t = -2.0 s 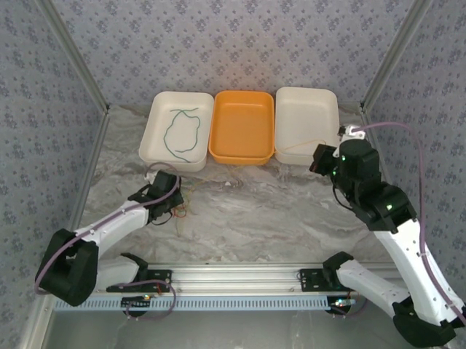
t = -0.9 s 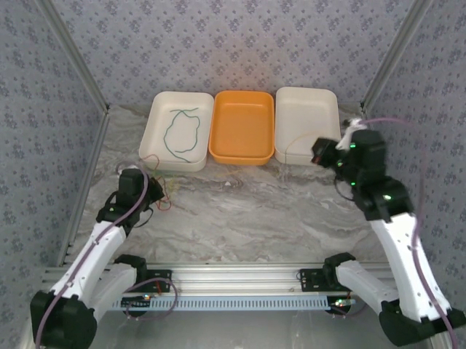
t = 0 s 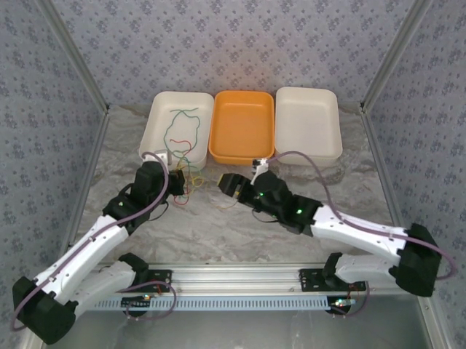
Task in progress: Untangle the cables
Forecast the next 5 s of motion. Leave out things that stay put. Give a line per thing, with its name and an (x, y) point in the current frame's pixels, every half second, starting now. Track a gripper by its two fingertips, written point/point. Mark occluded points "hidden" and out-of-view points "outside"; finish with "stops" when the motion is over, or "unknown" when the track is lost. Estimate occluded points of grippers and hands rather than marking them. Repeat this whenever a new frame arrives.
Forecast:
yellow cable: (226, 193) (222, 186) (239, 175) (281, 164) (275, 174) (273, 183) (276, 153) (266, 126) (273, 116) (271, 119) (267, 123)
yellow-green twisted cable: (189, 170) (192, 172) (194, 172) (190, 195) (197, 199) (196, 197) (195, 195) (195, 194) hidden hidden (195, 194)
short red cable: (183, 153) (186, 153) (186, 155) (184, 192) (189, 197) (191, 191) (192, 187) (192, 187) (192, 187) hidden (192, 187)
long red cable: (181, 193) (184, 192) (186, 194) (186, 206) (189, 210) (189, 208) (189, 207) (189, 207) hidden (189, 207) (189, 207)
thin green cable: (188, 179) (191, 179) (192, 180) (189, 201) (194, 207) hidden hidden (194, 204) hidden (194, 204) (194, 204)
robot's left gripper: (179, 173)/(180, 173) (182, 172)/(183, 172) (182, 175)/(183, 175) (181, 189)/(182, 188) (174, 189)/(193, 184) (212, 190)/(223, 187) (225, 204)/(233, 201) (235, 206)/(250, 204) (231, 201)/(250, 202) (235, 152)/(256, 156) (237, 129)/(261, 133)
robot's right gripper: (221, 179)/(234, 185) (211, 168)/(213, 173) (241, 154)/(241, 154) (286, 127)/(286, 127) (281, 138)/(281, 138) (271, 151)/(271, 151) (286, 108)/(286, 108) (289, 65)/(290, 65) (301, 39)/(301, 39) (286, 60)/(286, 60) (285, 67)/(285, 68)

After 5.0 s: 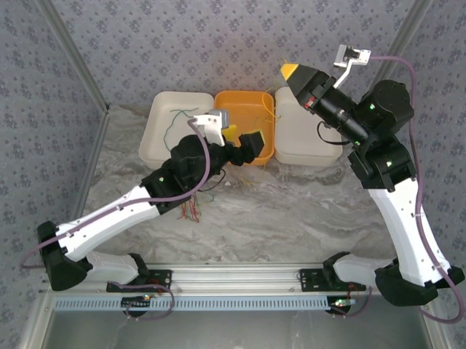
yellow cable: (267, 124) (267, 125) (262, 129) (258, 129) (267, 108) (290, 75) (309, 60) (319, 69) (310, 112) (305, 120) (306, 125)
robot's left gripper: (237, 128)/(261, 131) (251, 122)/(266, 124) (245, 108)/(245, 108) (178, 56)/(179, 57) (219, 46)/(219, 47) (251, 29)/(252, 29) (268, 1)/(268, 1) (267, 25)/(268, 25) (288, 65)/(288, 65) (306, 100)/(307, 100) (309, 119)/(310, 119)
robot's right gripper: (285, 68)/(285, 68) (282, 73)/(282, 73) (289, 83)/(289, 83) (269, 119)/(270, 119) (296, 72)/(296, 72) outside outside (346, 2)/(346, 3) (314, 95)/(319, 101) (335, 126)/(341, 132) (343, 158)/(350, 164)

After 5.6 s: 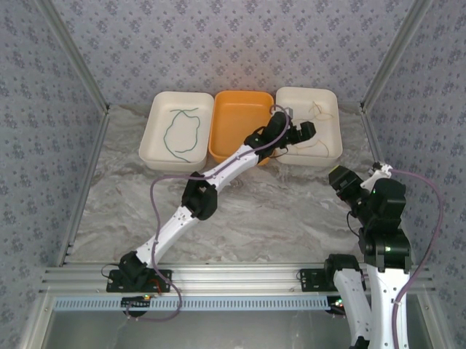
yellow-green twisted cable: hidden (195, 194) (195, 194) (195, 194) (195, 194) (194, 192) (192, 191) (201, 184) (224, 174) (263, 161) (271, 158)
short red cable: hidden (192, 187) (192, 187) (192, 187) (191, 186) (189, 185) (187, 184) (190, 181) (193, 177) (190, 179) (202, 180)
long red cable: hidden (189, 207) (189, 207) (189, 207) (189, 207) (189, 206) (187, 205) (187, 198) (187, 190) (180, 192) (185, 201)
thin green cable: hidden (194, 204) (194, 204) (194, 204) (194, 203) (192, 202) (190, 201) (190, 194) (191, 185) (182, 186) (185, 195)
robot's left gripper: (293, 136)/(312, 129) (278, 120)/(301, 113) (203, 154)/(225, 146) (167, 214)/(185, 206) (176, 217)/(193, 210) (184, 208)/(184, 208) (183, 209)/(184, 209) (181, 201)/(182, 200) (187, 190)/(187, 190) (179, 193)/(179, 192) (178, 202)/(178, 201)
robot's right gripper: (334, 168)/(342, 175) (324, 168)/(333, 174) (294, 176)/(305, 179) (218, 206)/(229, 202) (214, 200)/(225, 198) (202, 194)/(213, 190) (195, 195)/(205, 191) (221, 191)/(221, 191) (259, 163)/(259, 163) (294, 162)/(295, 162) (295, 156)/(295, 157)

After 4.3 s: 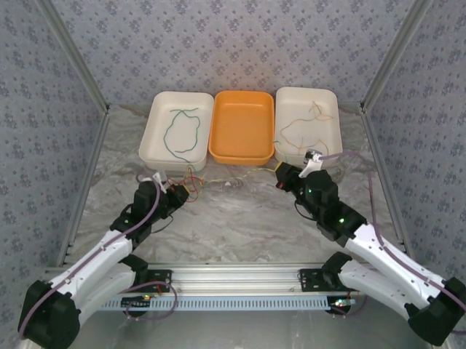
yellow-green twisted cable: (239, 170) (282, 154) (257, 165) (243, 171) (243, 167) (244, 162) (246, 153) (249, 142) (251, 131) (257, 127) (262, 124)
short red cable: (191, 181) (193, 178) (210, 182) stops
long red cable: (186, 190) (178, 197) (193, 205) stops
thin green cable: (189, 185) (178, 189) (194, 200) (199, 198) stops
robot's left gripper: (186, 190)/(187, 189) (173, 199)/(174, 198) (176, 205)/(193, 194) (198, 182)/(213, 175) (209, 174)/(209, 174) (206, 179)/(206, 179) (212, 176)/(212, 176) (222, 179)/(222, 179) (222, 176)/(222, 176) (181, 166)/(192, 156) (200, 149)/(222, 156)
robot's right gripper: (280, 163)/(280, 163) (305, 155)/(305, 155) (278, 163)/(278, 163) (261, 169)/(262, 169) (256, 171)/(257, 171) (263, 155)/(263, 155) (270, 132)/(270, 132) (267, 118)/(267, 117) (266, 107)/(266, 107) (270, 89)/(270, 88) (275, 98)/(275, 98)

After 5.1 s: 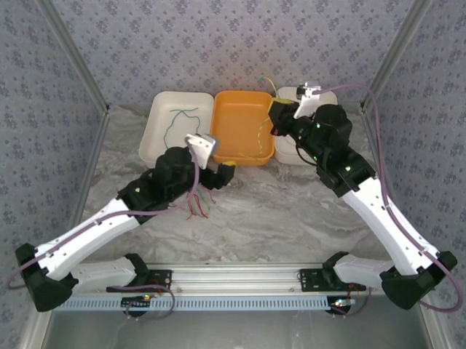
yellow-green twisted cable: (263, 123) (264, 124) (264, 125) (252, 99) (245, 118) (249, 123) stops
short red cable: (210, 182) (210, 182) (210, 182) (210, 182) (210, 182) (210, 182) (210, 182) (210, 182) (210, 182) (217, 183) (246, 178)
robot's left gripper: (210, 150)/(232, 162) (240, 150)/(260, 169) (259, 155)/(259, 155) (249, 121)/(249, 121) (250, 116)/(251, 116) (243, 125)/(256, 119) (215, 119)/(231, 113) (181, 203)/(198, 197) (181, 200)/(194, 194) (187, 199)/(187, 199) (180, 199)/(185, 197)
robot's right gripper: (272, 101)/(273, 101) (265, 110)/(266, 110) (268, 110)/(273, 110) (297, 124)/(314, 126) (297, 153)/(313, 154) (295, 154)/(312, 156) (283, 166)/(298, 167) (235, 199)/(249, 195) (203, 190)/(214, 186) (215, 191)/(215, 191) (241, 183)/(241, 183)

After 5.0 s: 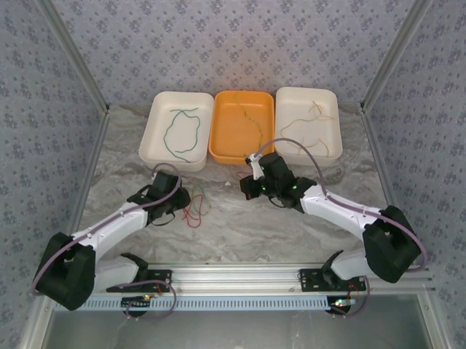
short red cable: (246, 178) (254, 173) (261, 167) (243, 173) (232, 179) (226, 182) (219, 174) (214, 170) (196, 166) (195, 170) (195, 174)
robot's left gripper: (179, 199)/(186, 197) (168, 192)/(184, 184) (170, 175)/(183, 166) (211, 180)/(224, 168) (224, 173)/(233, 164) (230, 166)/(230, 166) (202, 140)/(202, 140) (201, 138)/(201, 138) (198, 130)/(199, 130) (196, 126)/(196, 126) (196, 136)/(196, 136)
robot's right gripper: (241, 183)/(241, 183) (283, 164)/(283, 164) (269, 176)/(270, 176) (242, 191)/(242, 191) (234, 196)/(234, 196) (231, 198)/(231, 198) (235, 204)/(235, 204) (233, 196)/(233, 196) (235, 199)/(242, 192) (262, 159)/(275, 155) (246, 127)/(258, 126)

